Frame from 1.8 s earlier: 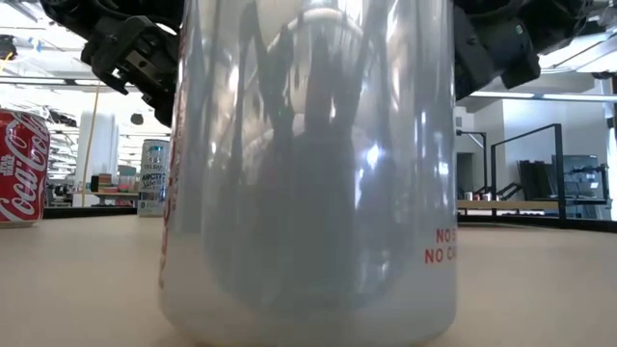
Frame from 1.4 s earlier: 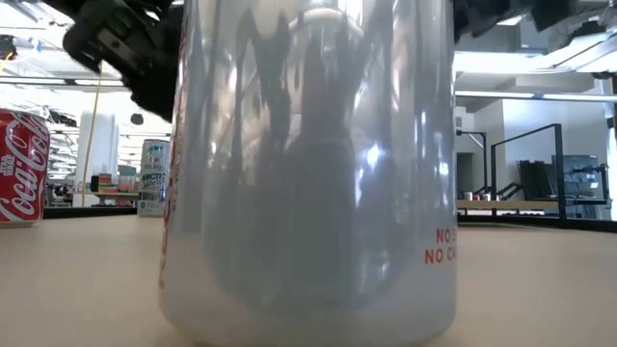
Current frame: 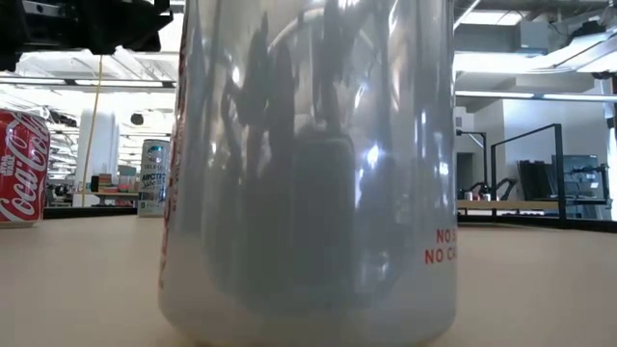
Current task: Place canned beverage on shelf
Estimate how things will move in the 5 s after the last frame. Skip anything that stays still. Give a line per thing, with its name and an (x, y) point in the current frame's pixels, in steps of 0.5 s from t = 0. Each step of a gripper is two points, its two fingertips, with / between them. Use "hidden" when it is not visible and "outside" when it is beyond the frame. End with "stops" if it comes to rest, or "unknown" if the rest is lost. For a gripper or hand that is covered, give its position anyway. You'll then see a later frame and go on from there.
robot's left gripper: (169, 12)/(169, 12) (169, 17)/(169, 17) (167, 26)/(167, 26) (168, 28)/(168, 28) (167, 28)/(167, 28) (167, 30)/(167, 30) stops
robot's right gripper: (275, 11)/(294, 39) (286, 29)/(308, 61) (268, 61)/(295, 87) (262, 53)/(287, 84) (253, 81)/(280, 104) (241, 51)/(266, 77) (251, 74)/(274, 92) (262, 95)/(286, 110) (262, 97)/(286, 114) (264, 98)/(282, 112) (315, 63)/(322, 75)

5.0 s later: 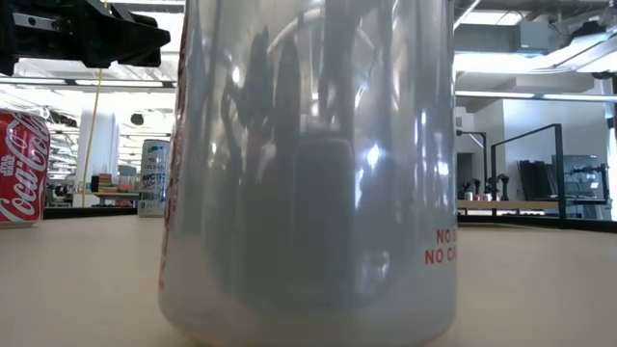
robot's right gripper: (311, 64)/(319, 77) (333, 78)/(336, 87) (335, 112)/(339, 117) (333, 121)/(339, 127) (334, 126)/(340, 132) (334, 130)/(340, 136) (335, 130)/(344, 139) (330, 111)/(338, 121) (348, 56)/(354, 79) (457, 28)/(470, 70) outside

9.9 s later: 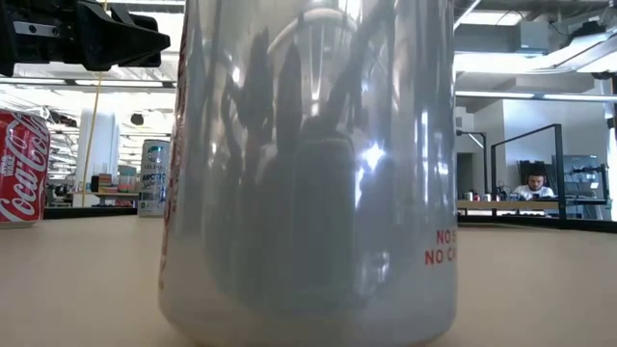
white and blue Celsius can: hidden hidden hidden hidden (525, 144) (513, 149) (485, 161) (493, 167) stops
robot's right gripper: outside outside outside outside (562, 85)/(598, 97) (495, 116)/(532, 124) (485, 122)/(528, 129) (471, 103)/(506, 120) (439, 64)/(451, 92) (466, 80)/(459, 97) (488, 104)/(453, 111)

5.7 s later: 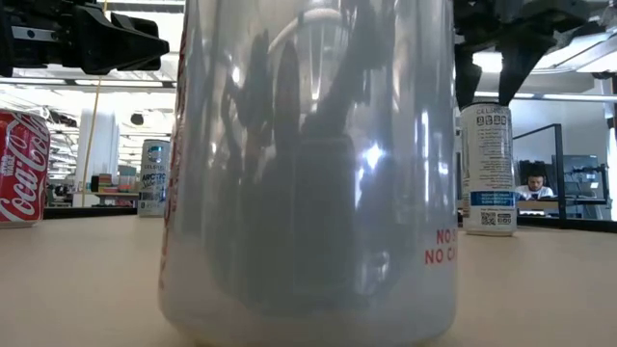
white and blue Celsius can: (488, 169) (474, 169) (477, 169) (473, 169) (472, 169) (472, 169) (474, 168) (468, 169) stops
robot's right gripper: (494, 125)/(457, 129) (476, 143)/(449, 144) (452, 132)/(462, 138) (423, 91)/(447, 108) (428, 80)/(413, 91) (484, 122)/(450, 130) (487, 121)/(452, 128) (472, 126)/(455, 131) (459, 92)/(453, 99) (540, 129)/(537, 130) (498, 187)/(498, 187)

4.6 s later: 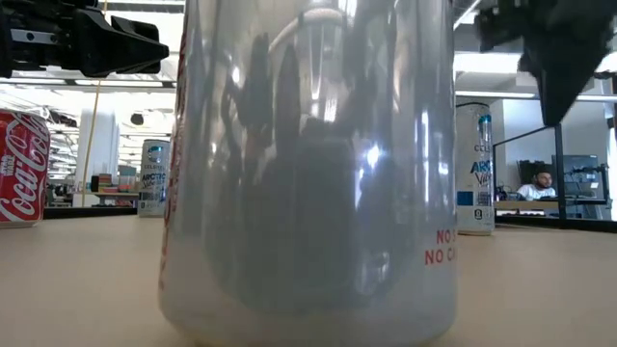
white and blue Celsius can: (467, 169) (466, 169) (465, 169) (458, 169) (452, 169) (452, 169) (435, 160) hidden hidden hidden hidden
robot's right gripper: (537, 148)/(536, 148) (494, 191)/(494, 191) (461, 210)/(461, 210) (456, 218)/(456, 218) (449, 246)/(450, 246) (410, 221)/(411, 222) (349, 194)/(350, 194) (312, 141)/(313, 141) (377, 187)/(377, 187) (394, 220)/(395, 220) (335, 163)/(336, 163)

